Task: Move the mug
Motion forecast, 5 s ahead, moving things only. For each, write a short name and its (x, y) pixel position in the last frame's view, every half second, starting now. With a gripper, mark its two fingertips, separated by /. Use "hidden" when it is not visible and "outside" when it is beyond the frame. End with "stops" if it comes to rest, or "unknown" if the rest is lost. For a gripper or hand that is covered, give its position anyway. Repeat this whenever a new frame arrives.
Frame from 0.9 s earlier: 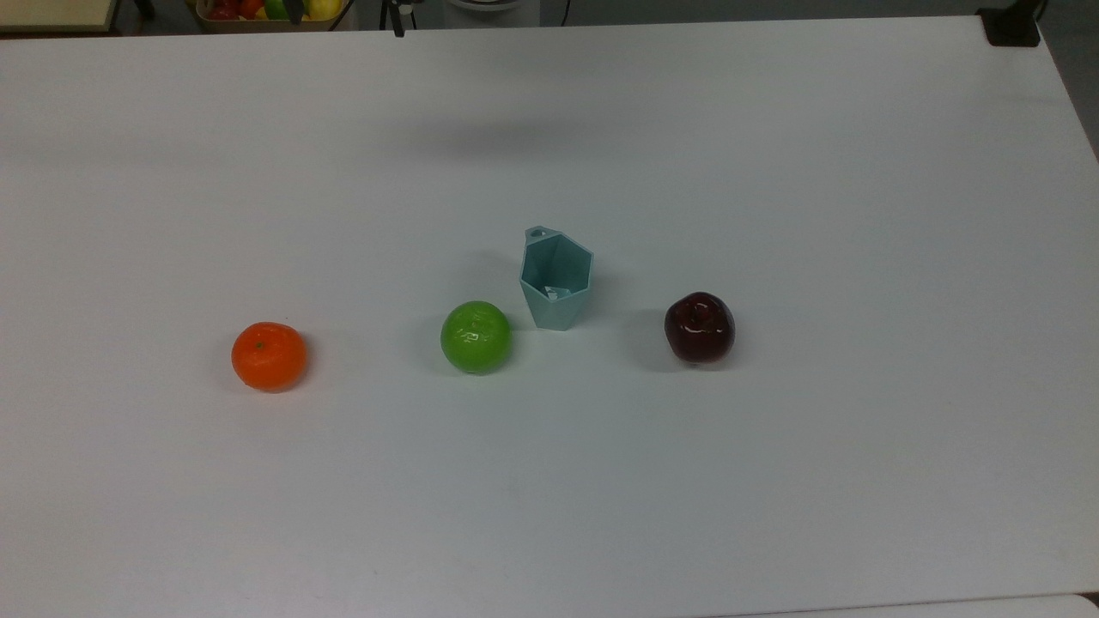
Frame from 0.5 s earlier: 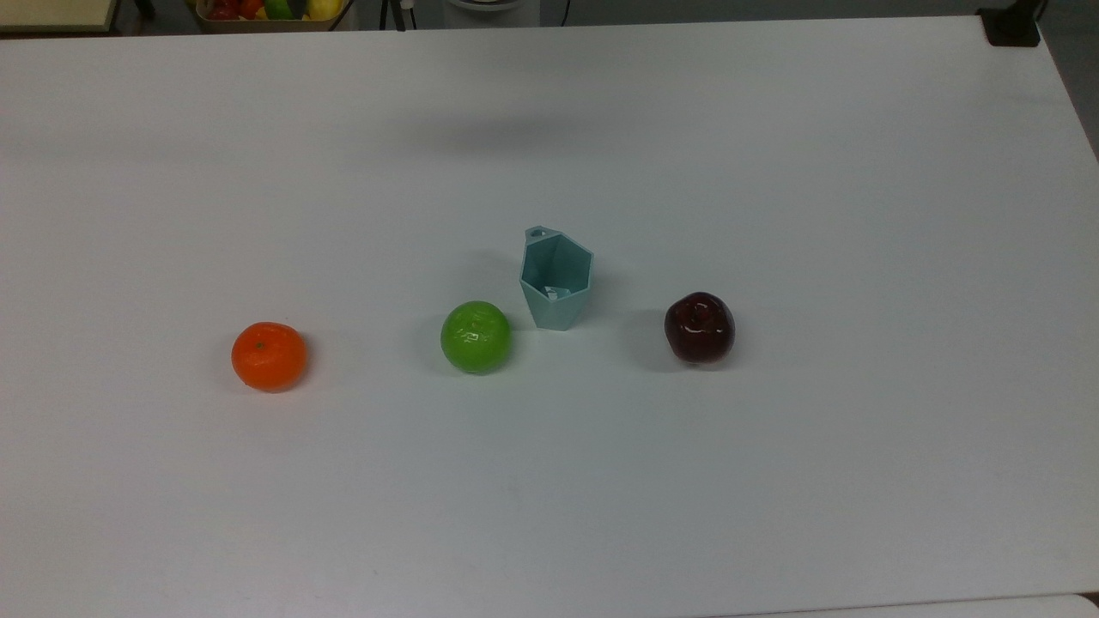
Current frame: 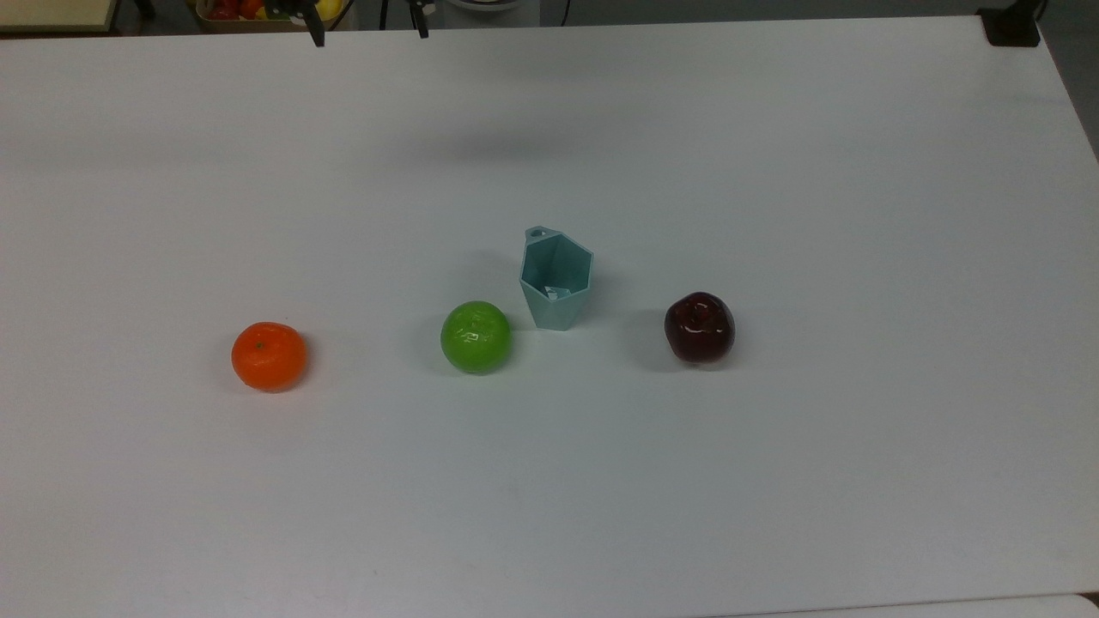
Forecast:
teal hexagonal mug: (556, 280) (556, 280) (556, 280) (556, 280) (556, 280) (558, 282) (552, 282) (509, 259) (437, 241) (348, 261) (359, 294)
gripper: (327, 45)/(419, 35) (404, 132)/(487, 110) (445, 204)/(519, 177) (490, 242)/(552, 214) (507, 254)/(544, 237) (524, 259)/(541, 252) (524, 259)/(541, 252) (485, 226)/(505, 219) (426, 202)/(448, 199) (350, 230)/(371, 228) (360, 259)/(380, 258)

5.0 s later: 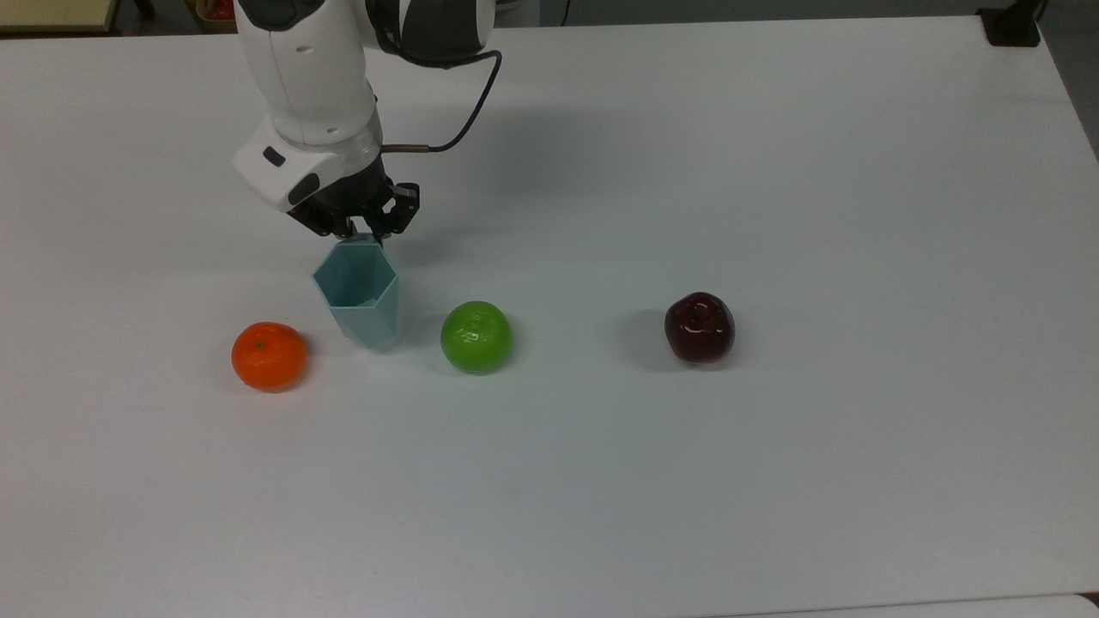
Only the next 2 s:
gripper: (359, 258)/(379, 257) (362, 266)/(382, 265) (359, 268)/(382, 267) (332, 265)/(402, 262) (314, 205)/(398, 207)

